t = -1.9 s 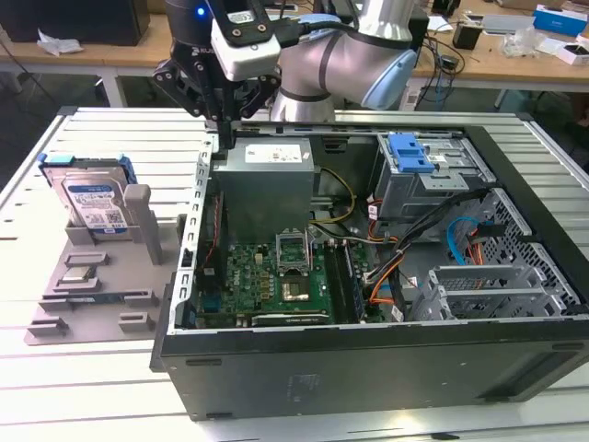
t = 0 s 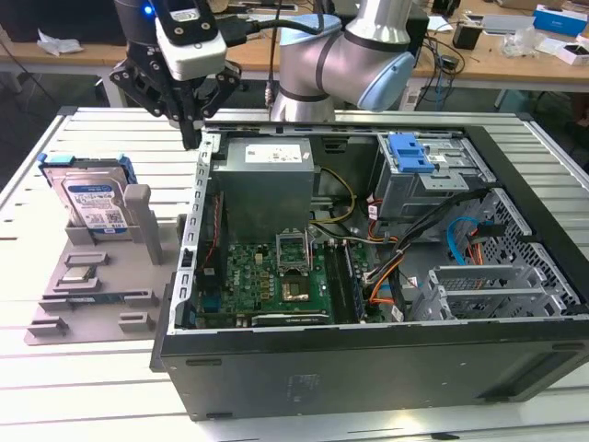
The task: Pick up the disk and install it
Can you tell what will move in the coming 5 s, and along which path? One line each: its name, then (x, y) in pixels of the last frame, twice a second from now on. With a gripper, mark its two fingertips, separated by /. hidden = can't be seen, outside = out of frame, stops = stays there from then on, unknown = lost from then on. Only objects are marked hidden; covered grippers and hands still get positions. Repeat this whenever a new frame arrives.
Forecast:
gripper: (186, 147)/(185, 147) (175, 147)/(175, 147) (159, 147)/(159, 147) (147, 147)/(147, 147) (137, 147)/(136, 147) (124, 147)/(123, 147) (111, 147)/(111, 147) (100, 147)/(100, 147) (89, 147)/(88, 147) (77, 147)/(76, 147) (71, 147)/(70, 147)

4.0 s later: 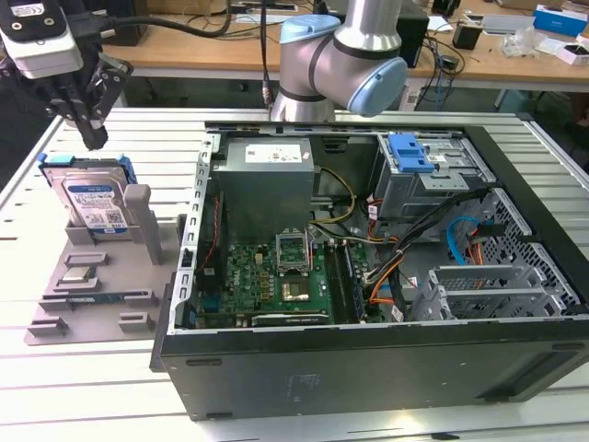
gripper: (89, 147)/(88, 147) (77, 147)/(76, 147) (71, 147)/(70, 147) (68, 147)/(67, 147) (61, 147)/(61, 147) (57, 147)/(56, 147) (52, 147)/(52, 147) (45, 147)/(45, 147) (38, 147)/(38, 147) (29, 147)/(29, 147) (22, 147)/(22, 147)

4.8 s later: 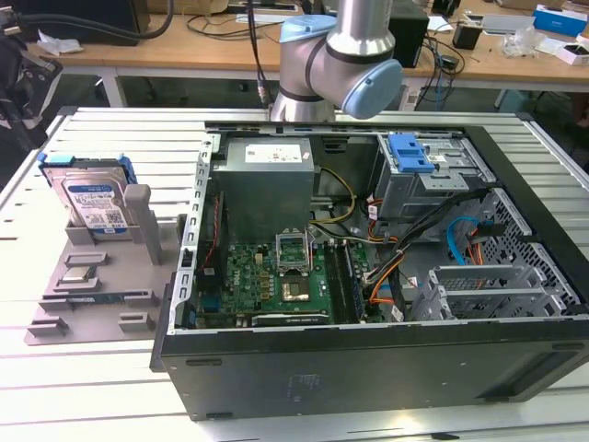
gripper: (24, 147)/(24, 147) (14, 147)/(14, 147) (7, 147)/(7, 147) (1, 147)/(1, 147) outside outside outside stops

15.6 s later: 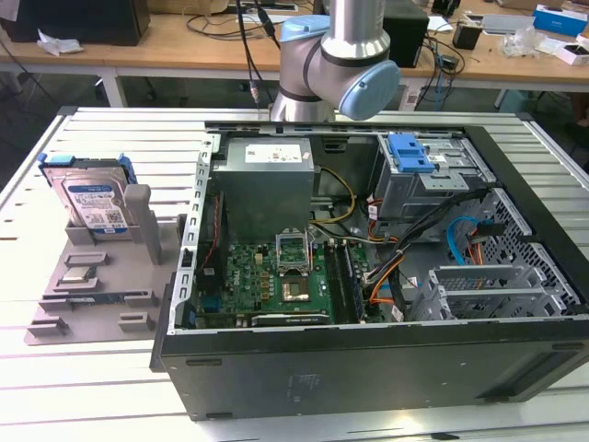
gripper: outside outside outside outside outside outside outside outside (6, 131)/outside (17, 128)/outside (25, 126)/(5, 149)

